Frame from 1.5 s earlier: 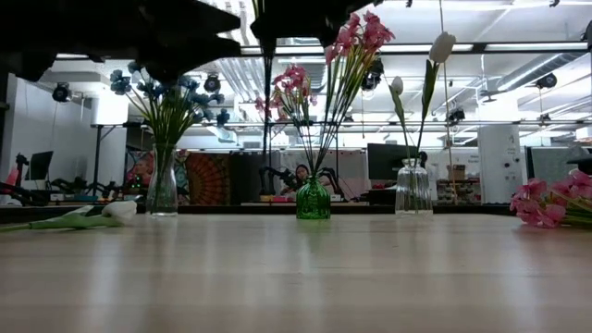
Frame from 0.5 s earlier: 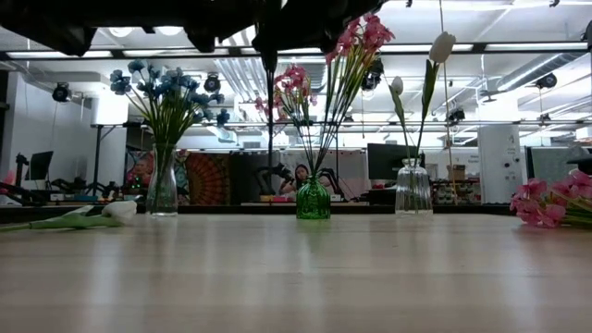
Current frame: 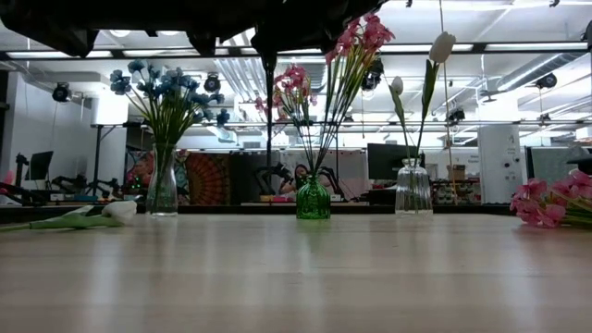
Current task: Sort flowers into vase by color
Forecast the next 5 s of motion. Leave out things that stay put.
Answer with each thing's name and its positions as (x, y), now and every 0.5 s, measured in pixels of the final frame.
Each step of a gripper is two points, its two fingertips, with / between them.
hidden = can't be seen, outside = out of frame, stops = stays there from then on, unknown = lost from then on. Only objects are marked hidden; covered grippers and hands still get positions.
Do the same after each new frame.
blue flower bunch: (268, 52) (264, 49) (259, 46) (244, 41) (214, 32) (184, 36) (178, 42) (177, 49) (176, 56) (175, 62) (173, 68)
robot's left gripper: (275, 9)/(278, 2) (271, 11)/(272, 11) (265, 8)/(265, 8) (257, 11)/(257, 10) (217, 14)/(217, 14) (182, 12)/(183, 12) (175, 28)/(176, 28) (179, 34)/(180, 34) (180, 40)/(181, 40) (177, 47)/(178, 47) (176, 51)/(177, 51)
robot's right gripper: (257, 44)/(259, 47) (264, 31)/(270, 41) (272, 26)/(279, 42) (292, 10)/(298, 30) (326, 32)/(332, 45) (327, 35)/(332, 47) (323, 32)/(328, 45) (321, 37)/(327, 48) stops

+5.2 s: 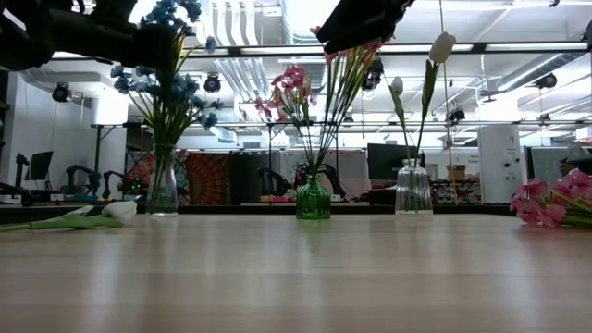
blue flower bunch: (173, 70) (171, 76) (163, 91) (159, 99) (156, 101) (155, 102) (157, 101) (161, 100) (165, 99) stops
robot's left gripper: (173, 54)/(174, 54) (170, 56)/(175, 57) (155, 63)/(173, 63) (154, 55)/(178, 57) (151, 44)/(175, 46) (145, 54)/(169, 57) (139, 61)/(162, 61) (137, 59)/(157, 60) (129, 40)/(147, 38) (132, 17)/(148, 12) (187, 19)/(195, 14)

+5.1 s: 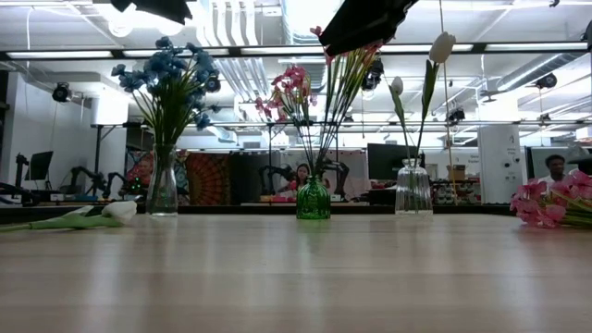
white tulip: (76, 218) (76, 218) (76, 218) (76, 218) (76, 218) (76, 218) (76, 218) (76, 218) (76, 218) (91, 218) (115, 157)
robot's left gripper: (185, 23)/(191, 20) (181, 51)/(182, 51) (175, 64)/(176, 64) (174, 13)/(175, 13) outside outside outside (0, 200)/(17, 199) (3, 230)/(21, 232) (24, 232)/(25, 232) (86, 165)/(86, 165)
robot's right gripper: (323, 42)/(329, 53) (323, 42)/(329, 53) (323, 42)/(329, 53) (323, 42)/(329, 53) (323, 42)/(329, 53) (326, 48)/(331, 57) (325, 48)/(330, 57) (325, 48)/(330, 57) (325, 47)/(330, 57) (325, 47)/(330, 57) (335, 59)/(338, 69)

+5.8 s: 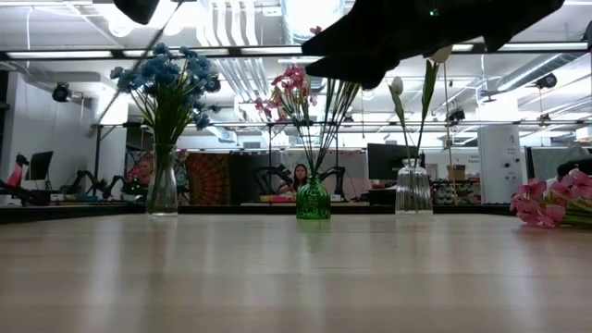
white tulip: (157, 37) (224, 32) (249, 42) (258, 42) hidden hidden (394, 26) (405, 38) (410, 50) (410, 59) (411, 68)
robot's left gripper: outside (238, 18)/(238, 18) (260, 35)/(260, 35) (263, 33)/(263, 33) (263, 44)/(263, 34) (252, 63)/(249, 51) (244, 54)/(242, 43) (241, 55)/(240, 46) stops
robot's right gripper: (304, 49)/(307, 68) outside/(281, 30) outside/(251, 13) outside/(246, 1) outside outside outside (390, 13)/(390, 13) (396, 21)/(396, 21) (396, 34)/(396, 34) (396, 38)/(396, 38)

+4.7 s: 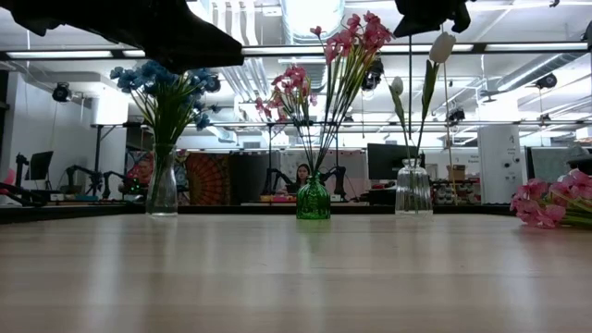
white tulip: (411, 63) (411, 71) (411, 79) (411, 85) (412, 88) (412, 94) (412, 96) (414, 101) (418, 107) stops
robot's right gripper: (396, 34)/(396, 34) (397, 44)/(397, 44) (399, 53)/(399, 53) (398, 56)/(398, 56) (398, 57)/(400, 57) (394, 56)/(405, 58) (395, 49)/(414, 52) (399, 59)/(423, 60) (395, 65)/(417, 69) (393, 51)/(416, 57) (399, 22)/(421, 29)

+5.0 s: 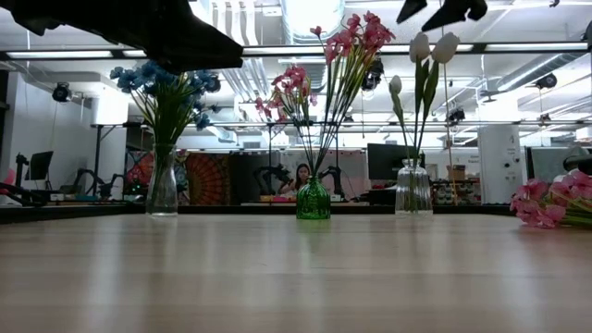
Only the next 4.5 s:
pink flower bunch: (557, 201) (557, 201) (557, 201) (557, 201) (557, 201) (554, 202) (539, 205) (468, 141) (378, 64) (293, 19)
robot's left gripper: (239, 61)/(240, 52) (253, 17)/(248, 2) (252, 17)/(248, 11) (243, 36)/(241, 36) (239, 39)/(236, 40) (240, 39)/(237, 39) (240, 39)/(237, 39) (239, 40)/(237, 40) (237, 44)/(234, 45) (200, 68)/(196, 69)
robot's right gripper: (399, 22)/(421, 29) outside outside/(469, 8) (563, 52)/(585, 66) outside outside outside outside (382, 71)/(382, 72) outside

